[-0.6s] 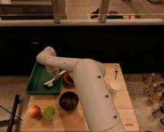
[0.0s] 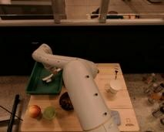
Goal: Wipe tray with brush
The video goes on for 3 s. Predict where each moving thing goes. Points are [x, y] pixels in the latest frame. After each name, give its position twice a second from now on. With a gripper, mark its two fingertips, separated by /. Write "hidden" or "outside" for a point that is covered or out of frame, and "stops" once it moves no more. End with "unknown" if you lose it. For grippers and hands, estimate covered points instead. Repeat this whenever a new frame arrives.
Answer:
white dish brush: [51, 76] [53, 77] [56, 77] [56, 78] [55, 78] [54, 79] [53, 79]
robot's right gripper: [55, 75]/[54, 74] [52, 79]/[52, 78] [59, 80]/[58, 79] [61, 74]/[60, 74] [55, 74]/[54, 73] [52, 78]/[51, 77] [59, 77]/[59, 77]

